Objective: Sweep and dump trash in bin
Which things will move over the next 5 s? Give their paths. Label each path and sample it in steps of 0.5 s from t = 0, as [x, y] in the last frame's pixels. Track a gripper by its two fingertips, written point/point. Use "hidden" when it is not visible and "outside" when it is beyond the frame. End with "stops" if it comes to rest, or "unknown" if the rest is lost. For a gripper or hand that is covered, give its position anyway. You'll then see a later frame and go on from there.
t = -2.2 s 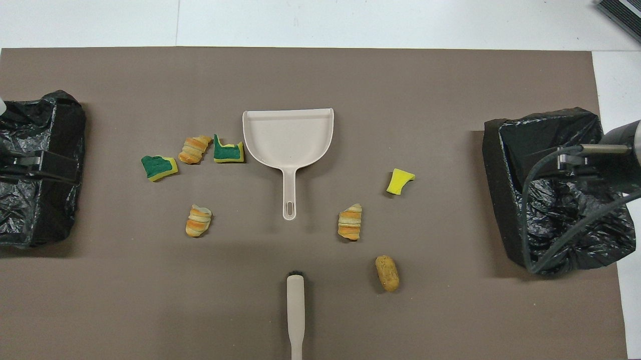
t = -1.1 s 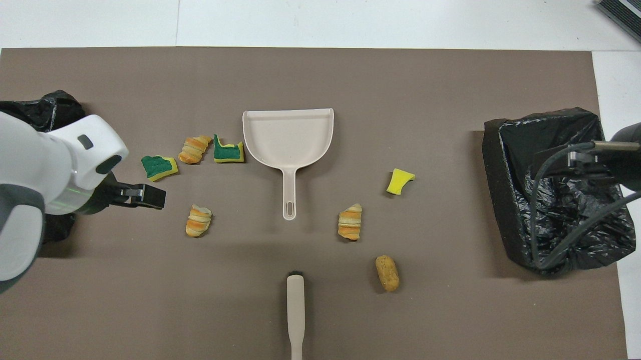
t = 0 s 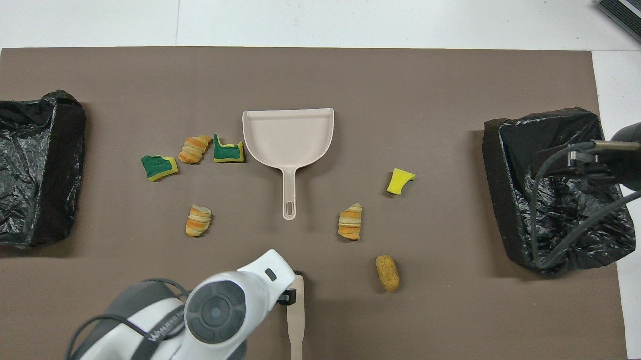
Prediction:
beige dustpan: [288, 146] [288, 146] [288, 146] [288, 146] [288, 146] [288, 146] [287, 140] [288, 122] [296, 142] [290, 173] [288, 184]
beige hand brush: [295, 325] [295, 325] [295, 325] [294, 326] [253, 301] [205, 260] [165, 219] [128, 183] [140, 176] [160, 175] [185, 183]
green and yellow sponge piece: [159, 167] [159, 167] [159, 167] [159, 167] [159, 167] [159, 167] [159, 167] [158, 163] [168, 145] [183, 139] [207, 146]
notched green and yellow sponge piece: [227, 151] [227, 151] [227, 151] [227, 151] [227, 151] [227, 151] [227, 151] [227, 151] [227, 151] [229, 152] [250, 158]
striped croissant piece: [194, 149] [194, 149] [194, 149] [194, 149] [194, 149] [194, 149] [194, 149] [194, 149] [194, 149] [200, 149] [220, 154]
robot's left gripper: [285, 294]/[245, 291] [324, 351]/[286, 346] outside/[286, 359] outside [267, 331]/[256, 333] [214, 284]/[203, 286] [176, 243]/[164, 244] [132, 208]/[121, 208] [138, 200]/[128, 200] [170, 201]/[160, 201] [174, 202]/[165, 202]
robot's right gripper: [594, 180]/[534, 173] [597, 193]/[536, 187] [539, 176]/[483, 172] [367, 180]/[323, 175] [319, 187]/[281, 184] [313, 195]/[278, 193] [293, 199]/[280, 199] [315, 172]/[302, 176] [353, 171]/[346, 183] [351, 178]/[348, 191] [347, 179]/[346, 192]

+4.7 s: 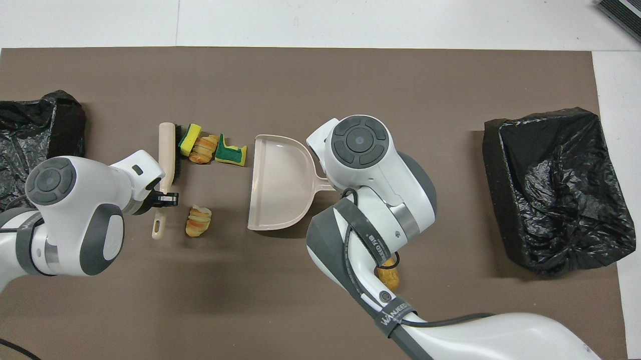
beige hand brush: [165, 175] [196, 188] [232, 202] [226, 215] [178, 230] [186, 243] [228, 229] [255, 215] [227, 200] [197, 223] [240, 235]
green and yellow sponge piece: [188, 139] [219, 150] [258, 165] [271, 172] [265, 170] [265, 170] [267, 170] [275, 167] stops
notched green and yellow sponge piece: [230, 152] [262, 162] [279, 194] [281, 216] [281, 216] [281, 216] [281, 216] [289, 212] stops
striped croissant piece: [203, 149] [231, 157] [273, 174] [296, 184] stops
striped croissant piece: [198, 220] [198, 220] hidden hidden [198, 220] [199, 219] [225, 207] hidden hidden [235, 213] [257, 216]
robot's left gripper: [170, 200]/[160, 200] [186, 209]/[176, 208] [239, 234]/[229, 232] [240, 236]/[229, 237] [191, 252]/[179, 256] [200, 266]/[190, 270] [236, 246]/[225, 248] [271, 241]/[261, 243] [233, 220]/[223, 222] [210, 245]/[200, 249] [255, 255]/[245, 258]

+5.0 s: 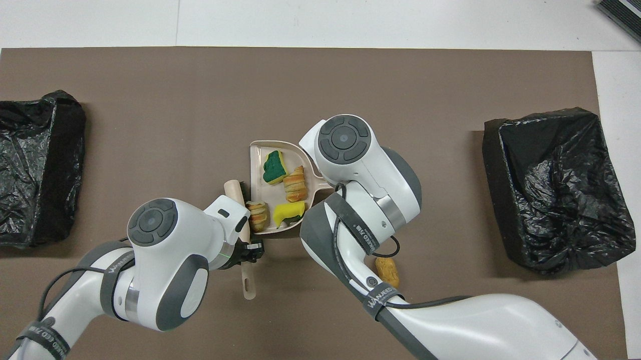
beige dustpan: [288, 186] [288, 186] [288, 186] [288, 185] [315, 173] [390, 171] [480, 171] [563, 174] [594, 182] [603, 185] [605, 180]
beige hand brush: [240, 235] [235, 225] [221, 224] [243, 270] [259, 294] [259, 298] [262, 300] [267, 297] stops
green and yellow sponge piece: [274, 167] [274, 167] [274, 167] [275, 166] [299, 153] [367, 150] [452, 149] [534, 152] [565, 161] [574, 167] [552, 160]
notched green and yellow sponge piece: [289, 212] [291, 208] [291, 208] [292, 207] [319, 197] [397, 196] [489, 196] [571, 200] [606, 207] [617, 209] [598, 205]
striped croissant piece: [295, 184] [295, 182] [295, 182] [295, 181] [322, 169] [393, 167] [481, 166] [561, 170] [594, 177] [605, 181] [579, 178]
striped croissant piece: [256, 216] [268, 214] [268, 214] [269, 214] [295, 203] [367, 204] [455, 205] [534, 208] [568, 215] [580, 218] [560, 215]
robot's left gripper: [254, 256]/[244, 258] [249, 247]/[240, 250] [233, 247]/[222, 249] [255, 293]/[244, 296] [272, 323]/[261, 325] [271, 332]/[260, 334] [273, 329]/[256, 331] [264, 292]/[224, 296] [192, 227]/[148, 231] [134, 188]/[88, 189] [106, 168]/[54, 168]
robot's right gripper: [344, 176]/[344, 188] [344, 176]/[344, 188] [344, 176]/[344, 188] [345, 174]/[345, 187] [374, 161]/[374, 174] [441, 150]/[442, 164] [563, 150]/[567, 165] outside outside outside outside

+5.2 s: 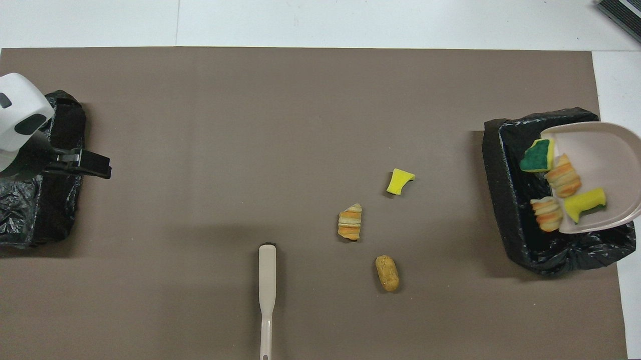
beige dustpan: [605, 177] [612, 176] [617, 166] [558, 123] [449, 86] [367, 71] [312, 81] [276, 120] [263, 132] stops
green and yellow sponge piece: [538, 156] [538, 170] [537, 176] [537, 176] hidden [537, 176] stops
notched green and yellow sponge piece: [585, 203] [547, 204] [548, 202] [548, 202] hidden [548, 202] stops
striped croissant piece: [563, 176] [517, 186] [517, 186] [517, 186] hidden [517, 186] stops
robot's right gripper: outside outside outside outside [507, 136]/[494, 147] [390, 132]/[376, 137] [319, 143]/[305, 144] [279, 177]/[267, 177] [265, 190]/[253, 190] [287, 168]/[260, 166] [350, 126]/[308, 114]

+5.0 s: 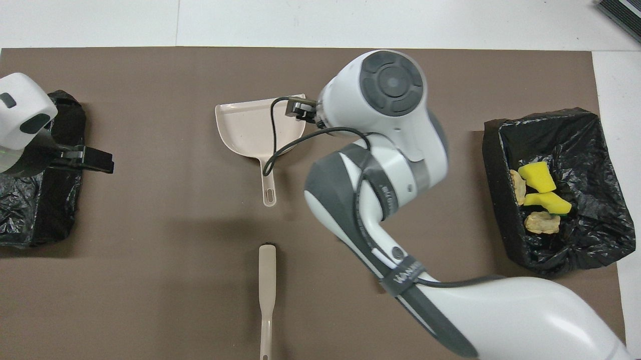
beige dustpan: [262, 134] [262, 134] [262, 134] [262, 134] [263, 132] [241, 124] [199, 114] [164, 127] [158, 153] [176, 174] [180, 180]
robot's left gripper: [109, 166]/[60, 164] [178, 155]/[135, 152] [270, 164]/[232, 165] [283, 181]/[253, 183] [277, 181]/[263, 183] [257, 166]/[245, 166] [185, 163]/[172, 160] [115, 170]/[107, 162] [91, 178]/[89, 166] [109, 182]/[109, 169] [112, 185]/[113, 173]
robot's right gripper: [345, 127]/[304, 115] [479, 129]/[430, 117] [554, 170]/[496, 163] [558, 203]/[501, 199] [558, 187]/[500, 183] [555, 182]/[497, 179] [469, 221]/[413, 226] [346, 298]/[295, 299] [296, 335]/[250, 336] [282, 342]/[247, 343] [280, 344]/[254, 345]

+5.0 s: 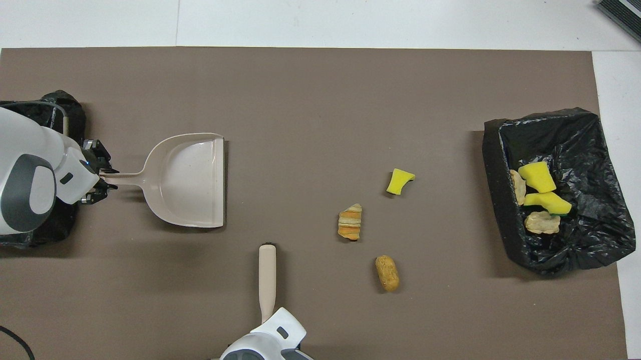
beige dustpan: [180, 180] [184, 181] [214, 176] [240, 188] [254, 206] [259, 210] stops
beige hand brush: [267, 296] [272, 296] [303, 272] [354, 277] [401, 297] [393, 298] [352, 263] [306, 265] [296, 250] [346, 230] [404, 205]
striped croissant piece: [350, 222] [350, 222] [350, 222] [350, 222] [350, 222] [349, 221] [341, 210] [303, 189] stops
brown oblong nugget: [387, 273] [387, 273] [387, 273] [387, 273] [387, 273] [383, 270] [340, 242] [284, 236] [272, 234] stops
robot's left gripper: [112, 185]/[113, 173] [116, 185]/[117, 173] [142, 183]/[142, 171] [184, 197]/[183, 185] [190, 220]/[189, 207] [196, 222]/[195, 210] [203, 225]/[202, 213] stops
robot's right gripper: [280, 344]/[254, 345] [272, 342]/[261, 342] [286, 311]/[275, 309] [346, 327]/[335, 324] [389, 348]/[378, 342] [377, 344]/[367, 338] [343, 302]/[333, 299] [307, 306]/[296, 306] [297, 296]/[286, 296] [358, 274]/[346, 275] [427, 239]/[417, 241]

